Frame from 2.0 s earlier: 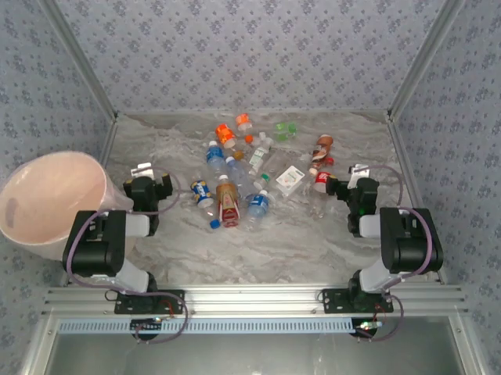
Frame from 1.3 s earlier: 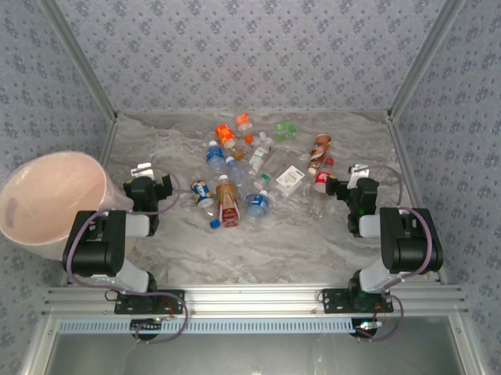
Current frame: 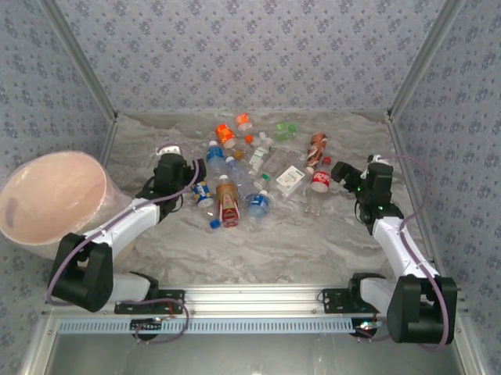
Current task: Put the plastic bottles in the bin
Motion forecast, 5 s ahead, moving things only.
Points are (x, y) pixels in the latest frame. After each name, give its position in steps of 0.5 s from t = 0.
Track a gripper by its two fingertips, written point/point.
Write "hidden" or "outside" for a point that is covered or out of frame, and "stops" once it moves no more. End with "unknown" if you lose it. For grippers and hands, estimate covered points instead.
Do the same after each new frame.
amber tea bottle with red label: (228, 202) (228, 202) (228, 202) (228, 202) (227, 201) (213, 172) (160, 138) (122, 140) (92, 165) (75, 179) (77, 178)
Pepsi bottle with blue cap: (205, 201) (205, 201) (203, 201) (196, 202) (189, 202) stops
robot's left gripper: (171, 168)/(197, 162) (185, 192)/(209, 180) (211, 196)/(231, 192) (214, 201)/(235, 198) (217, 200)/(234, 197) (212, 171)/(230, 169) (168, 124)/(190, 122) (59, 133)/(84, 121) (27, 182)/(46, 165) (66, 185)/(81, 168) (68, 187)/(85, 164)
robot's right gripper: (339, 166)/(362, 179) (328, 166)/(349, 180) (326, 165)/(348, 178) (324, 168)/(347, 180) (320, 170)/(344, 181) (300, 159)/(323, 162) (288, 156)/(311, 155) (289, 152)/(315, 151) (286, 146)/(311, 144) (283, 149)/(309, 146) (282, 152)/(308, 149)

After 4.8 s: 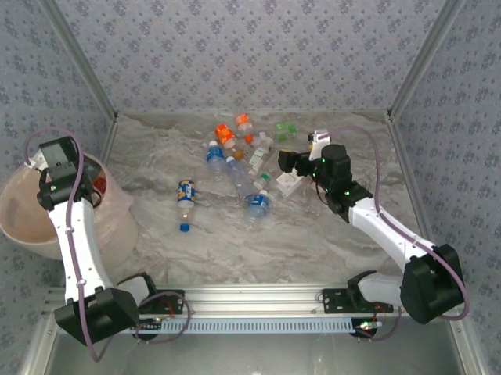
square clear bottle with white label: (291, 179) (291, 179) (291, 179) (291, 179) (291, 178) (290, 175) (289, 173) (288, 170) (285, 165) (280, 161) (275, 157)
Coca-Cola bottle with red label: (319, 187) (319, 187) (319, 187) (322, 187) (330, 188) (334, 188) (330, 188) (326, 188) stops
robot's left gripper: (67, 186)/(83, 166) (71, 187)/(88, 162) (82, 168)/(103, 143) (133, 145)/(158, 132) (131, 146)/(157, 132) (132, 145)/(157, 132) (151, 142)/(176, 133) (197, 149)/(221, 147) (244, 164)/(263, 166) (263, 165)/(274, 168) (264, 165)/(274, 167)
robot's right gripper: (283, 151)/(309, 148) (281, 156)/(307, 153) (279, 176)/(303, 185) (279, 167)/(302, 182) (286, 166)/(307, 182) (287, 168)/(308, 183) (288, 165)/(305, 178) (291, 166)/(308, 179) (283, 144)/(298, 156) (275, 142)/(288, 155) (274, 141)/(290, 155)

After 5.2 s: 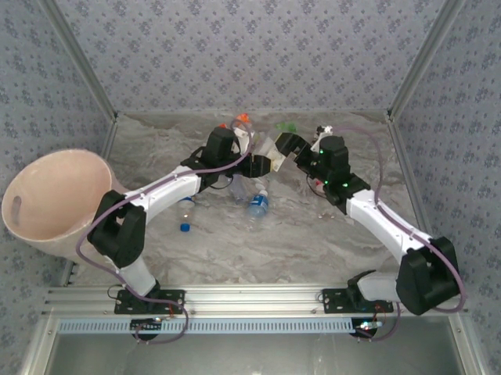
square clear bottle with white label: (272, 155) (254, 147) (214, 127) (128, 121) (54, 148) (33, 186) hidden hidden hidden hidden hidden
robot's left gripper: (261, 162)/(271, 164) (241, 156)/(254, 157) (201, 139)/(217, 141) (117, 131)/(140, 128) (39, 167)/(59, 158) (42, 214)/(59, 202) (36, 221)/(63, 199) (64, 183)/(98, 163) (158, 147)/(191, 142) (207, 170)/(234, 163) (222, 189)/(247, 182)
robot's right gripper: (279, 138)/(295, 152) (288, 140)/(306, 147) (284, 140)/(302, 145) (280, 133)/(295, 139) (278, 127)/(293, 132) (275, 121)/(288, 126) (278, 121)/(291, 127) (284, 134)/(301, 145) (292, 153)/(312, 165) (294, 157)/(316, 168) (295, 159)/(316, 170)

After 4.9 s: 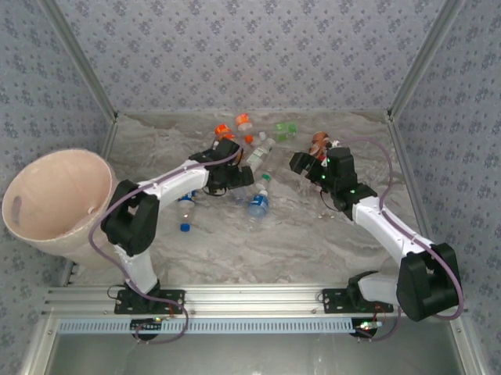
bluish clear bottle with white cap: (234, 181) (234, 181) (233, 177) (217, 166) (185, 151) (153, 136) (102, 156) (47, 186) (56, 202) hidden hidden
robot's left gripper: (222, 187)/(247, 180) (225, 191)/(244, 186) (231, 188)/(243, 185) (230, 171)/(242, 168) (214, 158)/(227, 157) (161, 144)/(177, 141) (73, 156)/(90, 146) (49, 202)/(64, 187) (57, 221)/(74, 203) (64, 217)/(88, 192) (78, 195)/(107, 170)
robot's right gripper: (295, 159)/(316, 170) (295, 159)/(317, 170) (295, 159)/(317, 170) (289, 156)/(311, 164) (285, 152)/(307, 159) (277, 149)/(298, 153) (277, 149)/(298, 153) (275, 148)/(297, 152) (272, 144)/(293, 148) (272, 145)/(293, 149) (277, 157)/(298, 164)

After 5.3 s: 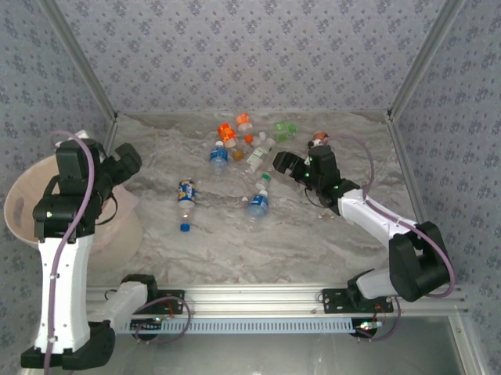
water bottle with blue label: (257, 209) (257, 209) (257, 209) (257, 209) (257, 209) (257, 208) (255, 196) (226, 177) (164, 166) (102, 155) hidden
robot's left gripper: (97, 172)/(128, 153) (174, 150)/(204, 146) (225, 176)/(252, 178) (242, 205)/(267, 211) (248, 214)/(267, 218) (251, 215)/(266, 218) (249, 206)/(263, 210) (227, 174)/(242, 177) (185, 141)/(202, 142) (92, 142)/(112, 135) (57, 174)/(71, 158)
robot's right gripper: (277, 159)/(298, 169) (278, 169)/(298, 184) (293, 162)/(314, 177) (304, 162)/(325, 178) (305, 162)/(326, 178) (305, 162)/(326, 178) (303, 164)/(325, 179) (303, 160)/(324, 176) stops

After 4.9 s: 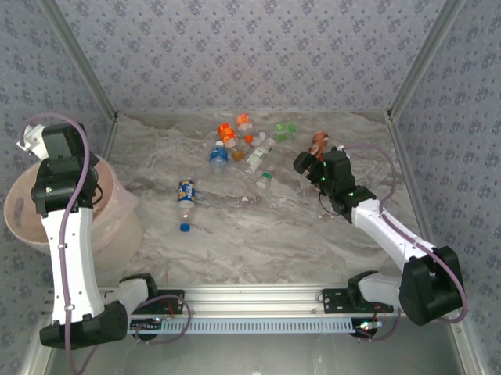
water bottle with blue label: hidden (51, 187) (89, 207) (89, 207) hidden (89, 207) (89, 207) (89, 207) (89, 207) (89, 207) hidden
Pepsi bottle with blue cap: (186, 202) (186, 202) (186, 202) (186, 202) (186, 202) (186, 202) (186, 202) (186, 202) (186, 202) (183, 187) (160, 152)
robot's left gripper: (56, 167)/(71, 152) (50, 193)/(63, 166) (55, 188)/(70, 155) (64, 169)/(87, 139) (132, 139)/(166, 130) (170, 156)/(199, 151) (175, 176)/(201, 172) (177, 181)/(200, 179) (181, 182)/(196, 181) (176, 162)/(192, 160) (144, 108)/(163, 105)

